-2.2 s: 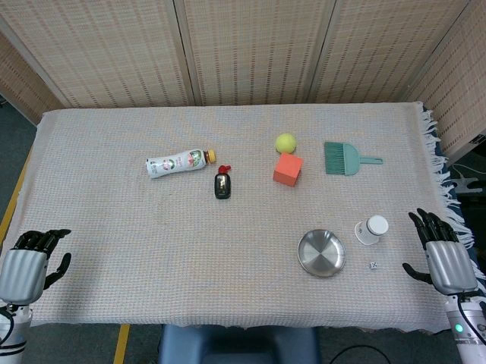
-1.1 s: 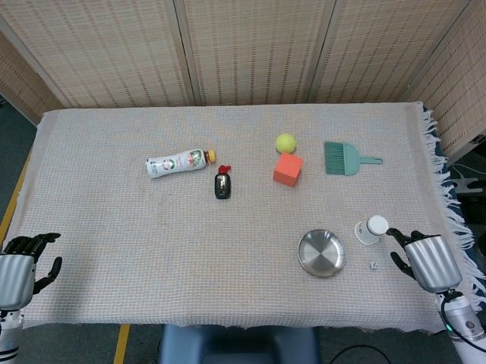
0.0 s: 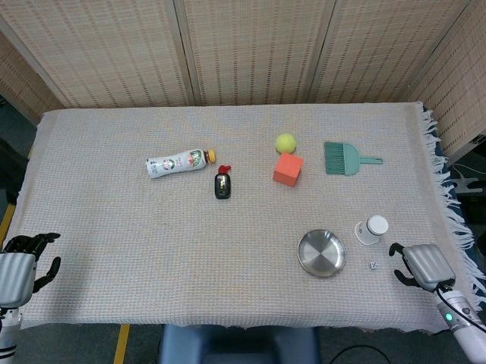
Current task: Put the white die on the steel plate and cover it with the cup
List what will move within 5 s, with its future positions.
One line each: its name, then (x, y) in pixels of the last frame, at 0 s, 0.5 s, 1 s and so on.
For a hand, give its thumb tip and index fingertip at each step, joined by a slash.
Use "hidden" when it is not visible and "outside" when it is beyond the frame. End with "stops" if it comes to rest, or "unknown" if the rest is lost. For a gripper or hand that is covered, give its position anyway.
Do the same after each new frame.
white die: (373, 265) (373, 265) (373, 265) (373, 265) (373, 265) (373, 265) (373, 265) (373, 265) (372, 264) (358, 254) (330, 246)
right hand: (395, 271)/(390, 254) (390, 270)/(386, 256) (383, 269)/(379, 256) (378, 267)/(375, 256) (373, 266)/(370, 257) (373, 268)/(370, 258) (374, 272)/(371, 259) (371, 271)/(368, 258) (371, 268)/(370, 260) (358, 258)/(356, 249) (331, 251)/(329, 243)

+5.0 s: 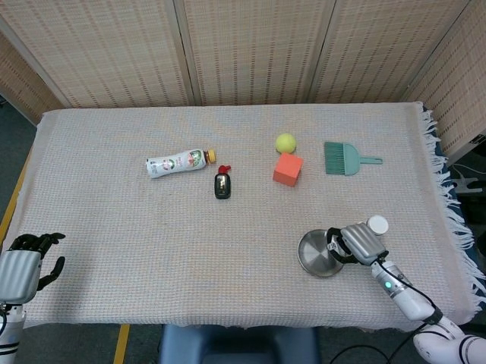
white die: (330, 246) (319, 259) (320, 259) (320, 259) (320, 259) (320, 259) hidden hidden hidden hidden hidden
white paper cup: (371, 230) (371, 230) (371, 230) (371, 230) (375, 229) (361, 231) (341, 241) (325, 251) (326, 249) (327, 247) (333, 244)
right hand: (331, 251)/(329, 243) (330, 256)/(323, 236) (361, 235)/(351, 201) (368, 242)/(361, 214) (373, 236)/(371, 221) (358, 236)/(358, 225) (338, 245)/(338, 234) (321, 254)/(320, 243) (319, 252)/(317, 243) (317, 253)/(316, 244) (324, 251)/(323, 242)

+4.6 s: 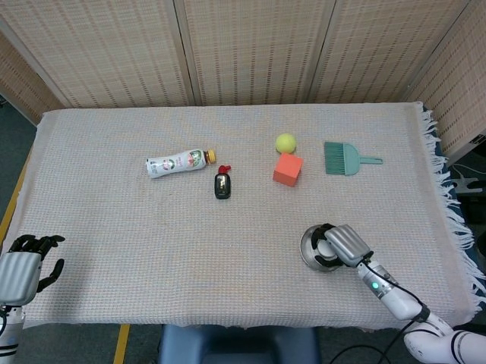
white paper cup: (325, 249) (335, 242) (332, 245) (335, 241) (333, 243) (342, 234) (341, 235) (342, 234) (361, 234) (383, 239) (384, 240)
round steel plate: (323, 248) (327, 245) (327, 245) (331, 242) (331, 243) (338, 236) stops
right hand: (316, 257)/(314, 247) (326, 249)/(325, 240) (324, 251)/(323, 242) (326, 247)/(326, 239) (325, 248)/(324, 240) (332, 240)/(332, 231) (331, 240)/(332, 231) (333, 239)/(333, 231) (351, 238)/(352, 230) (373, 243)/(373, 225) (377, 246)/(373, 214)

